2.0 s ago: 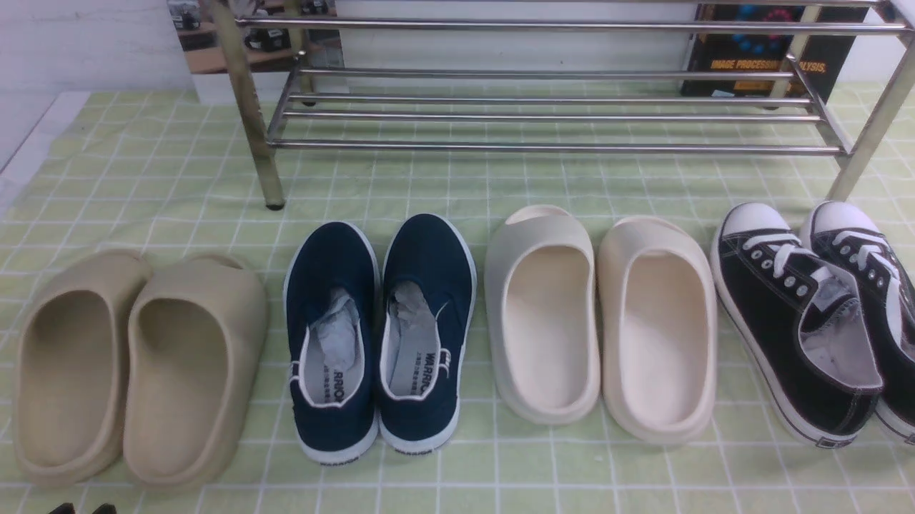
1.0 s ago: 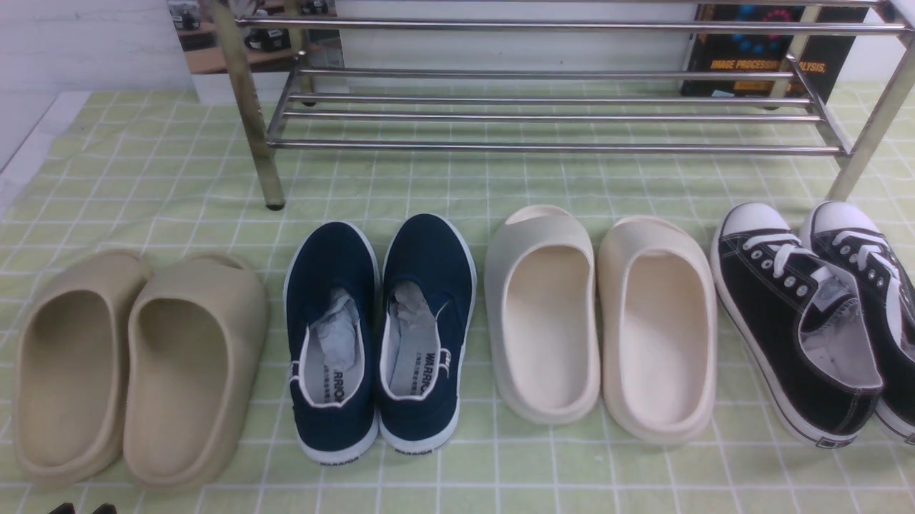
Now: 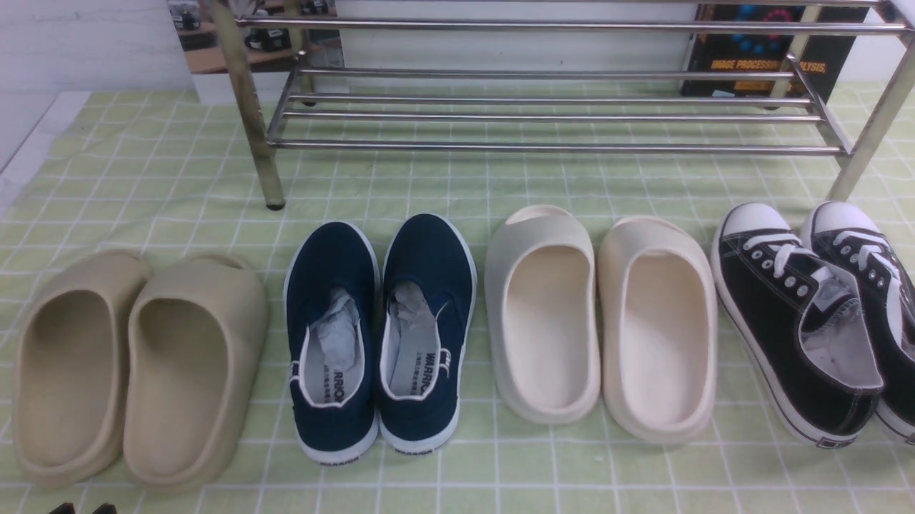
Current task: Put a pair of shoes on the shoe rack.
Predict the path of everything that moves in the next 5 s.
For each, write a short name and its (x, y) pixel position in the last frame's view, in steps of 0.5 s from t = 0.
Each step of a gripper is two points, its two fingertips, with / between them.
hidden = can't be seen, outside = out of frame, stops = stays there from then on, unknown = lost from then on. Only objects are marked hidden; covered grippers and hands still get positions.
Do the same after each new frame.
black lace-up sneaker: (795, 323) (795, 323) (795, 323) (797, 323) (784, 284) (740, 168) (714, 116) (707, 114) stops
black lace-up sneaker: (878, 317) (878, 317) (878, 317) (878, 317) (878, 317) (878, 317) (878, 317) (878, 317) (878, 317) (878, 317) (856, 236)
robot's right gripper: outside outside (877, 237)/(907, 237) (766, 341)/(818, 331) (795, 329)/(797, 329) (750, 175)/(752, 175) (686, 131)/(688, 130) (662, 110)/(713, 99) (810, 127)/(880, 115) (862, 351)/(912, 348) (882, 296)/(891, 295)

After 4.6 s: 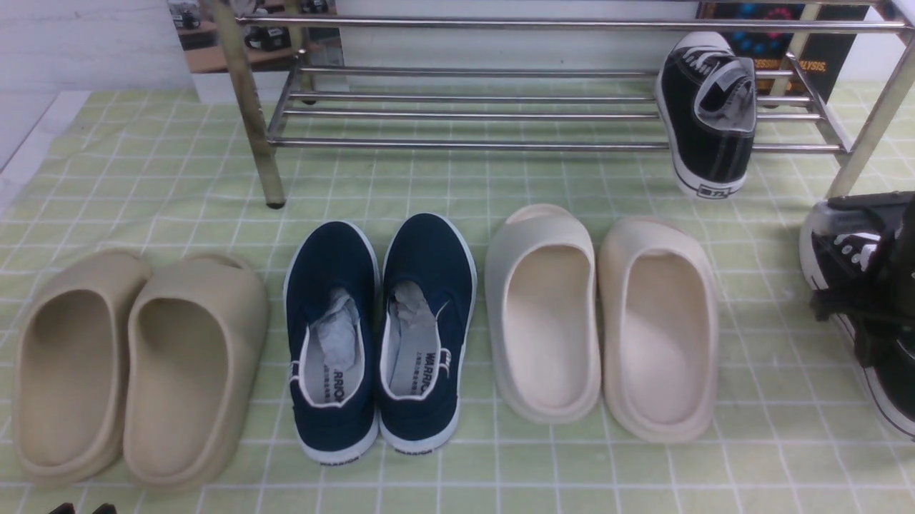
black lace-up sneaker: (878, 317) (850, 215) (821, 143) (801, 127) (798, 130) (798, 130) (792, 120) (787, 109) (784, 100) (791, 110) (790, 110)
robot's right gripper: (863, 357)/(898, 356) (864, 252)/(873, 251) (791, 149)/(799, 148) (773, 145)/(782, 144) (769, 113)/(822, 105) (804, 111)/(855, 105) (831, 246)/(834, 246) (826, 145)/(826, 145) (828, 156)/(831, 155) (877, 105)/outside outside

